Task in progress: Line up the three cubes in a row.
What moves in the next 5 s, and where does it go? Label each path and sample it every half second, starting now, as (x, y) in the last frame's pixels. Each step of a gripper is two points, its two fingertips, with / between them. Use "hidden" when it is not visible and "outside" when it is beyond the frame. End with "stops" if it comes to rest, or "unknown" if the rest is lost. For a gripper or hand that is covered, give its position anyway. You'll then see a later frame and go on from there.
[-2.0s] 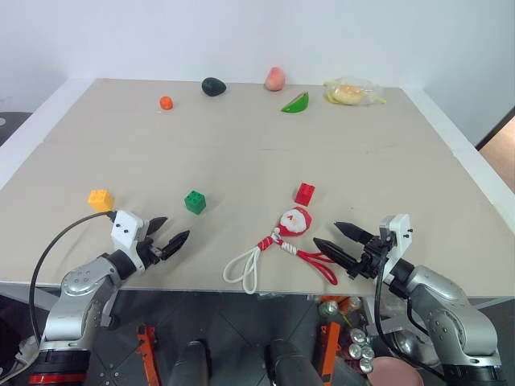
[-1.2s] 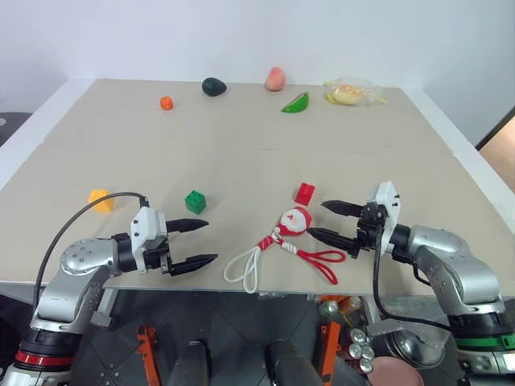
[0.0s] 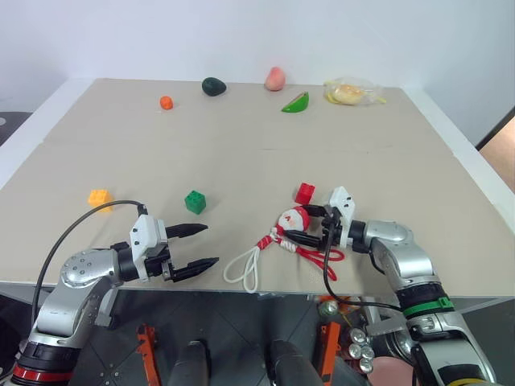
Santa rope toy: (285, 244) (286, 240) (323, 218) (366, 191) (374, 185) stops
red cube: (305, 194) (305, 194) (303, 193) (301, 193) (300, 193) (300, 193) (300, 193) (300, 193) (300, 193) (300, 199) (297, 223)
left gripper: (208, 227)/(219, 258) (207, 225)/(218, 257) (210, 226)/(222, 257) (213, 227)/(225, 257) (216, 220)/(228, 250) (219, 209)/(233, 238) (229, 203)/(245, 232) (227, 203)/(243, 231) (222, 203)/(240, 230) (217, 203)/(235, 229) (208, 216)/(224, 243)
right gripper: (298, 207)/(282, 232) (296, 214)/(288, 223) (336, 195)/(326, 200) (383, 168)/(370, 170) (383, 161)/(360, 164) (352, 159)/(327, 178) (323, 185)/(307, 206) (311, 187)/(296, 207) (306, 191)/(292, 206) (303, 200)/(295, 210) (301, 220)/(295, 234)

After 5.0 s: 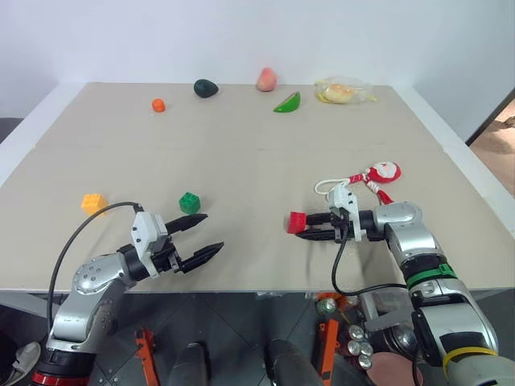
Santa rope toy: (371, 184) (371, 184) (371, 184) (371, 184) (372, 185) (375, 187) (375, 187) (381, 189) stops
green cube: (191, 203) (189, 204) (188, 205) (189, 205) (191, 204) (192, 203) (191, 199) (244, 210) (254, 230) (259, 229) (262, 228)
left gripper: (208, 216)/(224, 243) (199, 209)/(217, 234) (191, 202)/(211, 225) (177, 195)/(200, 212) (169, 196)/(192, 210) (176, 199)/(199, 211) (182, 201)/(196, 207) (238, 208)/(245, 220) (250, 224)/(253, 240) (255, 217)/(258, 239) (252, 207)/(256, 237)
right gripper: (301, 220)/(295, 234) (312, 212)/(307, 231) (324, 204)/(319, 229) (327, 190)/(320, 216) (311, 196)/(304, 224) (303, 197)/(296, 228) (305, 199)/(297, 229) (319, 206)/(308, 236) (323, 215)/(310, 244) (323, 211)/(309, 240) (323, 206)/(308, 235)

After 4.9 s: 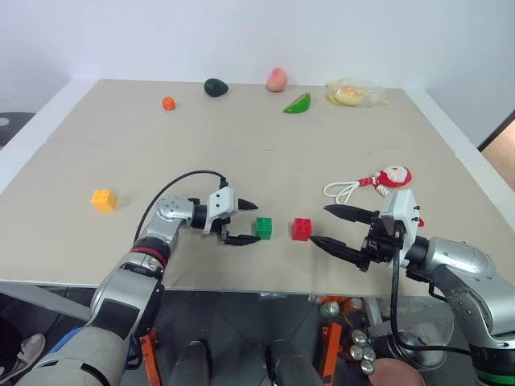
yellow cube: (103, 201) (103, 201) (103, 201) hidden (103, 201) (103, 201) (119, 197) (158, 187) (198, 177) (213, 213) (212, 228)
left gripper: (258, 208)/(262, 239) (225, 201)/(233, 229) (167, 194)/(191, 205) (115, 192)/(150, 192) (91, 204)/(127, 202) (89, 210)/(119, 207) (109, 203)/(132, 201) (151, 191)/(172, 191) (193, 179)/(211, 182) (208, 211)/(223, 226) (209, 223)/(219, 240)
right gripper: (323, 207)/(309, 236) (319, 201)/(306, 230) (307, 200)/(296, 230) (301, 200)/(291, 230) (298, 200)/(288, 231) (294, 199)/(283, 229) (292, 198)/(281, 229) (295, 199)/(284, 229) (298, 199)/(286, 229) (307, 201)/(295, 231) (315, 204)/(301, 234)

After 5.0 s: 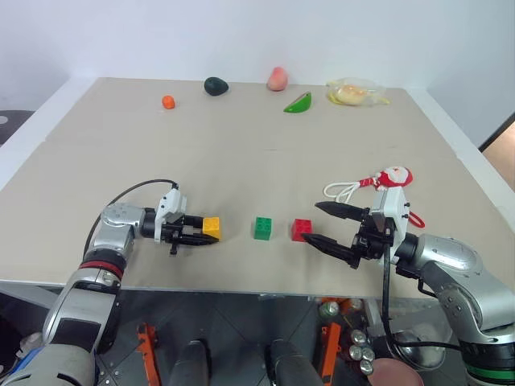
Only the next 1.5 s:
yellow cube: (212, 228) (219, 225) stops
left gripper: (209, 223)/(219, 240) (217, 219)/(226, 237) (222, 213)/(227, 234) (225, 210)/(226, 240)

